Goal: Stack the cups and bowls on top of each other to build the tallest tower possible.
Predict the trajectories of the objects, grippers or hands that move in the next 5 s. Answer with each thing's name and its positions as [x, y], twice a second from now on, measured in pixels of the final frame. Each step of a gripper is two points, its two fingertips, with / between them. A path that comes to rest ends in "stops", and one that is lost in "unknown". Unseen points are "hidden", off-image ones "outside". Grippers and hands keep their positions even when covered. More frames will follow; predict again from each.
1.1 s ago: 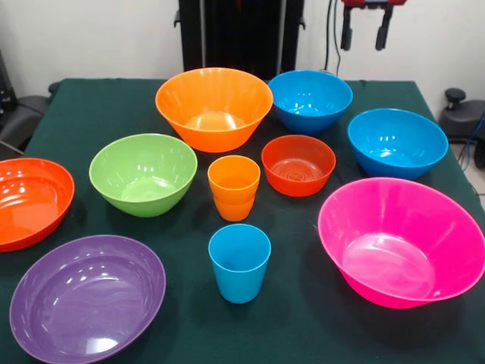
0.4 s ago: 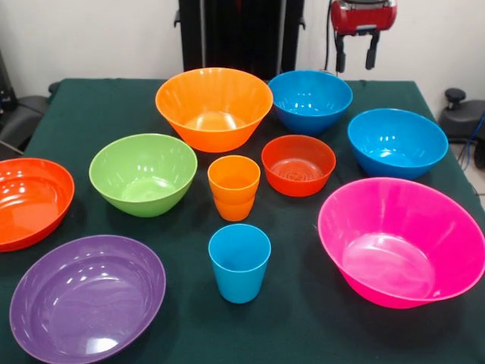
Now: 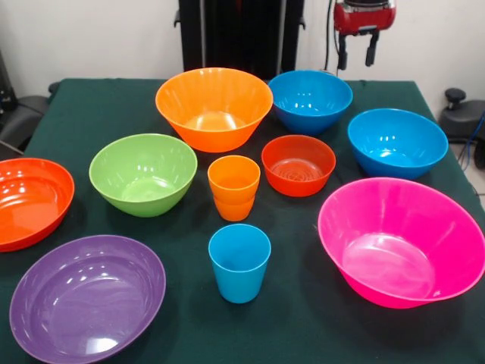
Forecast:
gripper: [368, 66]/[348, 68] [358, 62]/[338, 64] [355, 58]/[335, 60] [361, 61]/[343, 63] [359, 69]/[342, 71] [341, 72]/[324, 72] [332, 74]/[316, 74] [336, 74]/[319, 74] [353, 69]/[335, 69] [357, 66]/[339, 65] [357, 66]/[339, 65]

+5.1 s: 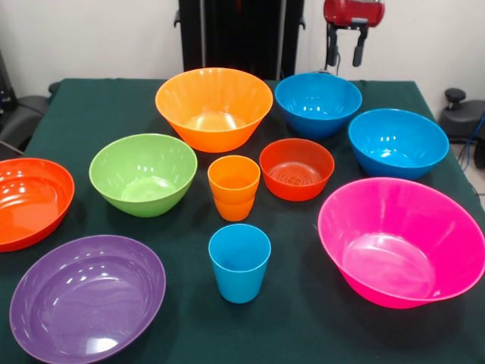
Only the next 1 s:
gripper: [357, 66]/[339, 65] [353, 71]/[336, 71] [348, 80]/[332, 80]

